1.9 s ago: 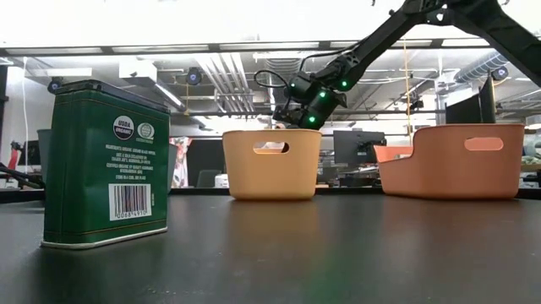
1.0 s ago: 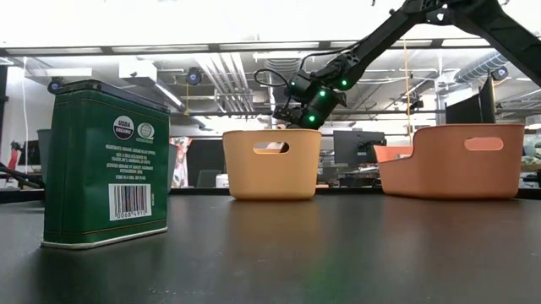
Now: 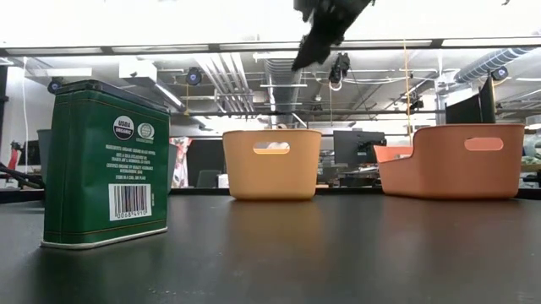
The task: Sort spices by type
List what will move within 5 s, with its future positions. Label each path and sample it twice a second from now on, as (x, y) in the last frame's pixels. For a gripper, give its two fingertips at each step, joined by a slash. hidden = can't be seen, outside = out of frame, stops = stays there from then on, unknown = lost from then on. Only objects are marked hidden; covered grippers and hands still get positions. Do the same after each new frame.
green black pepper tin: (106, 165) (106, 165) (106, 165) (106, 165) (106, 165) (106, 165) (112, 165) (119, 165) (129, 164) (209, 83) (302, 18)
left gripper: outside outside outside outside outside (113, 46)/(158, 10) (127, 81)/(143, 58) (141, 115)/(128, 105) (148, 142)/(123, 138) (212, 68)/(200, 68) outside
right gripper: (293, 70)/(320, 63) (337, 46)/(351, 40) (381, 22)/(382, 16) (402, 25)/(397, 19) (405, 37)/(399, 33) (405, 44)/(400, 39) (405, 46)/(400, 41) (406, 47)/(400, 43) (405, 48)/(399, 44) (375, 46)/(371, 41) (368, 42)/(364, 36)

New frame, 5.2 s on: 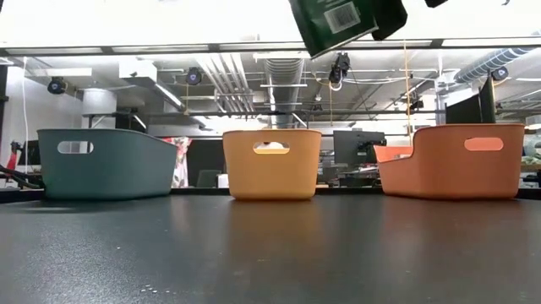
green black pepper tin: (331, 10) (349, 29) (367, 48) (385, 67) (413, 66) (409, 20) (408, 10) (404, 15) (383, 49) (380, 60) (386, 48)
left gripper: outside outside outside outside (289, 18)/(292, 10) (322, 6)/(319, 2) (380, 6)/(371, 10) (415, 9)/(404, 18) (397, 48)/(389, 54) (397, 62)/(388, 67) (407, 49)/(397, 55)
right gripper: (377, 41)/(372, 34) (383, 55)/(380, 48) (389, 69)/(389, 63) (395, 84)/(397, 78) (423, 83)/(427, 80) (410, 35)/(418, 42) (406, 25)/(415, 33) (409, 33)/(429, 48) (405, 30)/(420, 36) (398, 20)/(394, 16) (397, 13)/(388, 10)

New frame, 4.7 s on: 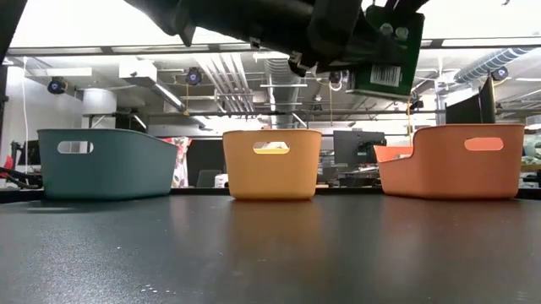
green black pepper tin: (385, 53) (386, 47) (389, 50) (395, 50) (395, 55) (397, 66) (390, 72) (401, 58) (407, 56) (392, 76) (422, 99)
left gripper: (403, 55)/(394, 60) (409, 46)/(399, 52) (413, 39)/(402, 46) (417, 37)/(405, 43) (415, 44)/(404, 49) (409, 59)/(399, 64) (399, 68)/(391, 72) (416, 47)/(406, 53) (422, 42)/(405, 50) (375, 52)/(375, 48) (353, 58)/(358, 51)
right gripper: (396, 17)/(387, 13) (397, 13)/(388, 10) (397, 18)/(388, 14) (404, 18)/(395, 15) (403, 23)/(394, 20) (405, 32)/(395, 28) (402, 39)/(392, 36) (420, 43)/(406, 40) (427, 51)/(415, 50) (403, 75)/(397, 71) (428, 103)/(421, 98)

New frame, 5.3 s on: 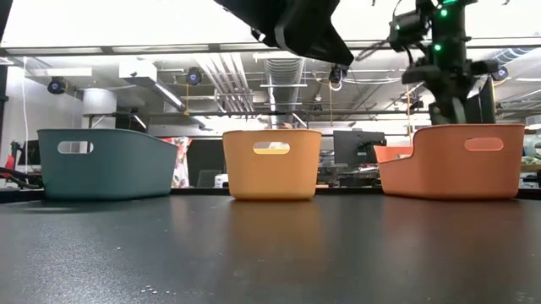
green black pepper tin: (446, 120) (460, 142) hidden hidden hidden hidden hidden hidden hidden hidden hidden
left gripper: (349, 65)/(353, 57) (339, 61)/(343, 54) (324, 21)/(329, 14) outside (309, 2)/(312, 0) (306, 8)/(311, 2) (281, 10)/(285, 3) outside outside outside outside
right gripper: (451, 122)/(457, 118) (459, 141)/(467, 139) (466, 155)/(476, 154) (464, 158)/(482, 156) (448, 154)/(481, 154) (421, 121)/(451, 123) (391, 59)/(405, 74) (363, 42)/(363, 41) (351, 71)/(348, 66) (341, 78)/(338, 73) (338, 76)/(335, 71)

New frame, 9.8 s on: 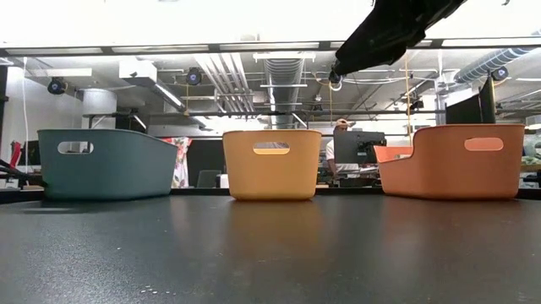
clear spice jar with white label: hidden hidden (114, 15) (157, 49) (115, 100) hidden hidden hidden hidden hidden hidden
left gripper: outside outside outside outside (116, 100)/(93, 92) (118, 120)/(95, 113) (124, 141)/(100, 135) (129, 144)/(105, 138) (133, 142)/(110, 137) (138, 140)/(115, 136) (126, 96)/(114, 82)
right gripper: (337, 75)/(334, 70) (338, 78)/(335, 73) (343, 83)/(339, 78) (347, 88)/(343, 83) (350, 91)/(345, 86) (350, 91)/(346, 86) (350, 91)/(346, 86) (350, 91)/(346, 86) (350, 91)/(346, 86) (350, 91)/(346, 86) (338, 76)/(341, 67)

